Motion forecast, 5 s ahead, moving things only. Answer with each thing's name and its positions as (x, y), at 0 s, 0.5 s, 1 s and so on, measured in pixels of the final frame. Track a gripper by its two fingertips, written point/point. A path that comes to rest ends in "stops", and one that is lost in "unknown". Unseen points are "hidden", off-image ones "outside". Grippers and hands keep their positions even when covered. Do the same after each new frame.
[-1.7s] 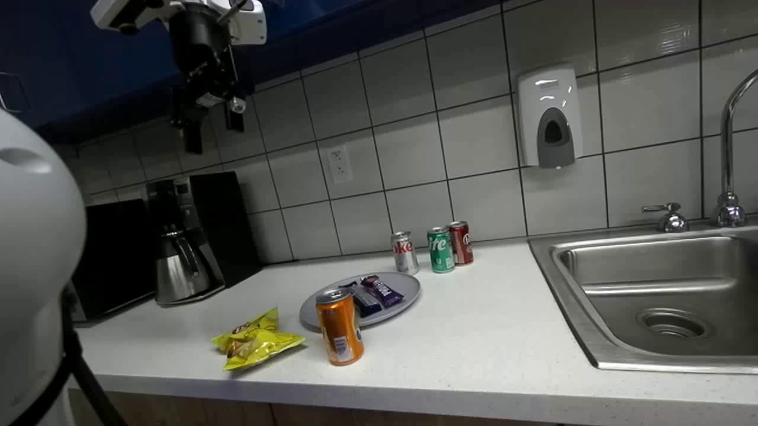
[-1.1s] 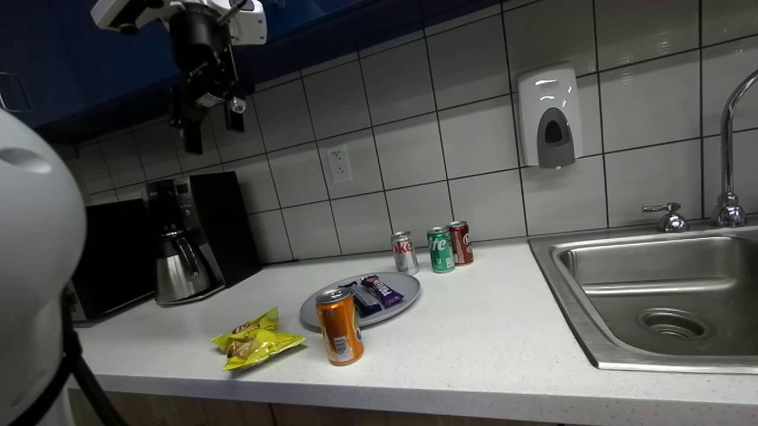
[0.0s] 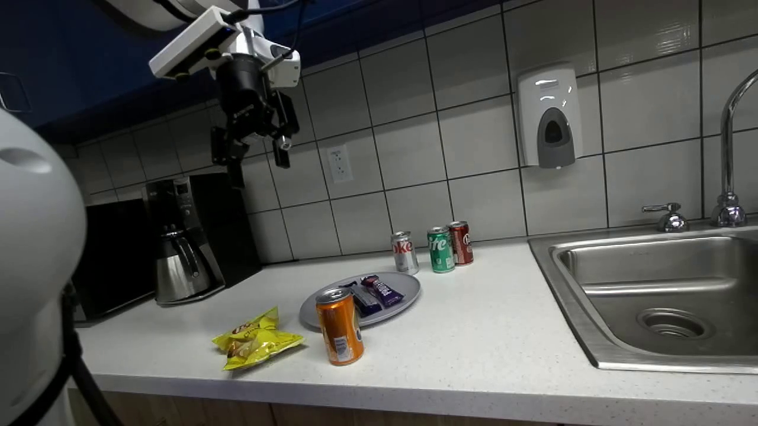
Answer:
gripper: (285, 167)/(240, 186) (339, 196)/(291, 213) (358, 241)/(312, 254) (366, 267)/(322, 279) (369, 266)/(328, 278) (370, 267)/(328, 280) (370, 268)/(328, 281) (371, 276)/(331, 289) (373, 279)/(336, 295) (361, 284)/(325, 300) (362, 291)/(326, 307)

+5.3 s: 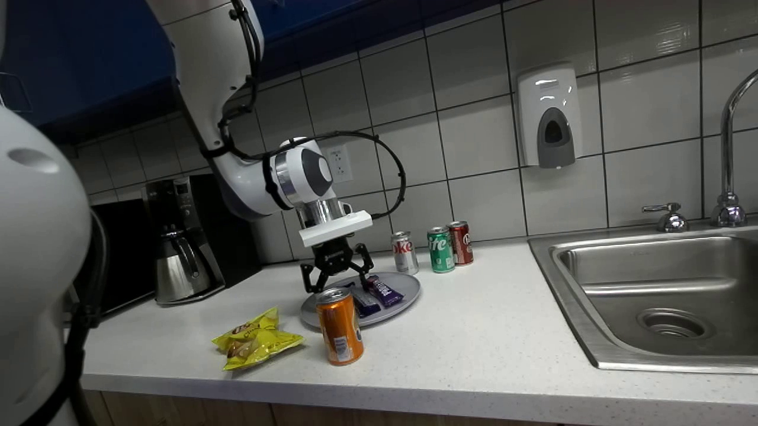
dark blue snack bar: (360, 298) (360, 298) (358, 300) (356, 301) (349, 294) (340, 279) (329, 272) (313, 276) (305, 282) (303, 290) (302, 292)
gripper: (364, 290)/(328, 306) (365, 294)/(333, 308) (360, 300)/(348, 305) (360, 300)/(349, 305) (353, 296)/(342, 301) (344, 282)/(332, 286) (333, 273)/(322, 276) (321, 277)/(309, 280) (307, 281)/(295, 283) (307, 286)/(295, 289) (309, 280)/(281, 287)

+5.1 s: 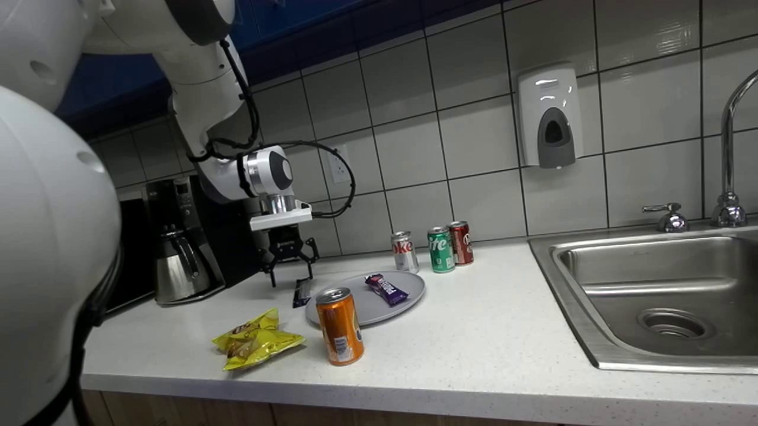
gripper: (310, 278)/(276, 286) (310, 276)/(275, 285) (321, 272)/(284, 282) (347, 270)/(308, 281) (372, 268)/(332, 280) (373, 270)/(333, 282) (383, 275)/(344, 287) (399, 273)/(363, 288) (406, 275)/(370, 289) (400, 285)/(382, 292) (394, 288)/(388, 290)

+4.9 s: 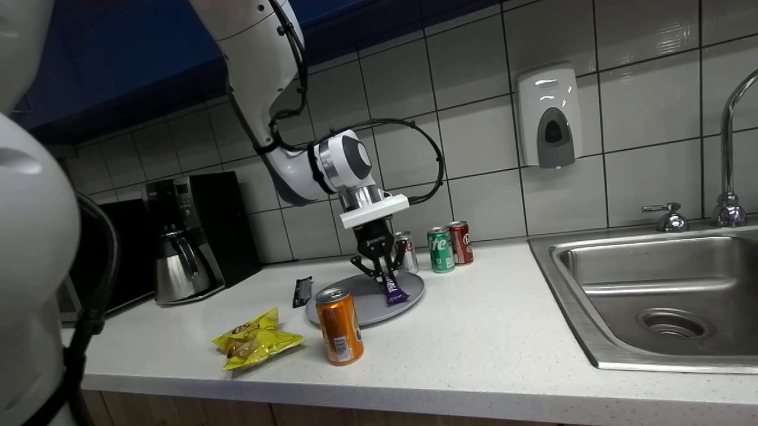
purple protein bar: (391, 288) (386, 285) (370, 272) (352, 260) (340, 263) (330, 268) (328, 272) stops
gripper: (395, 288)/(388, 291) (392, 286)/(386, 289) (376, 275)/(370, 277) (356, 261)/(350, 263) (346, 263)/(341, 265) (336, 267)/(331, 269) (334, 271)/(329, 272) (337, 269)/(322, 272) (344, 262)/(315, 268) (349, 254)/(319, 261) (354, 248)/(323, 256)

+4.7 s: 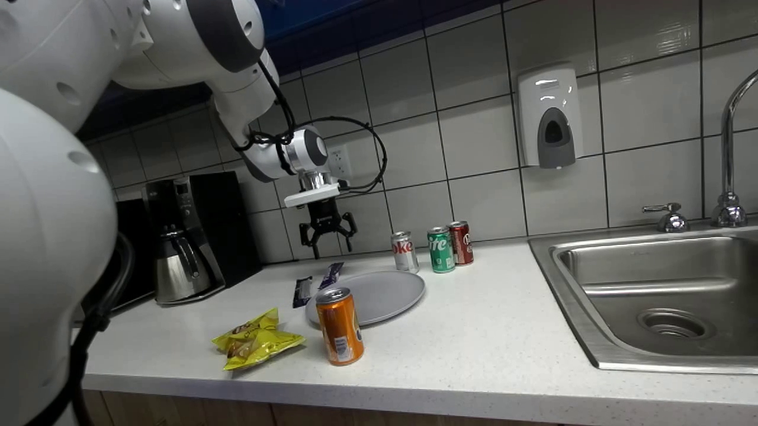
gripper: (350, 251)/(319, 258) (362, 246)/(330, 253) (378, 242)/(346, 249) (390, 241)/(359, 247) (390, 242)/(358, 249) (394, 243)/(362, 250) (404, 240)/(372, 247) (414, 240)/(383, 247) (418, 239)/(387, 247) (417, 242)/(392, 248) (414, 242)/(394, 247)

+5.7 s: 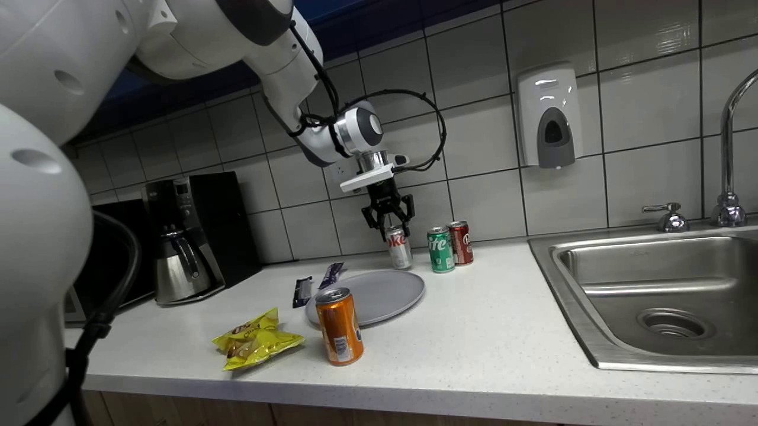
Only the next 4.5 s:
silver Diet Coke can: (399, 248) (384, 242) (367, 245) (354, 249) (347, 260) (343, 266) (341, 269) (342, 270) (344, 270) (349, 269)
gripper: (408, 236)/(388, 241) (393, 230)/(373, 235) (375, 232)/(355, 237) (364, 238)/(343, 243) (356, 247)/(335, 252) (353, 253)/(331, 258) (350, 256)/(329, 262) (355, 251)/(323, 259) (361, 246)/(329, 254) (377, 234)/(345, 242)

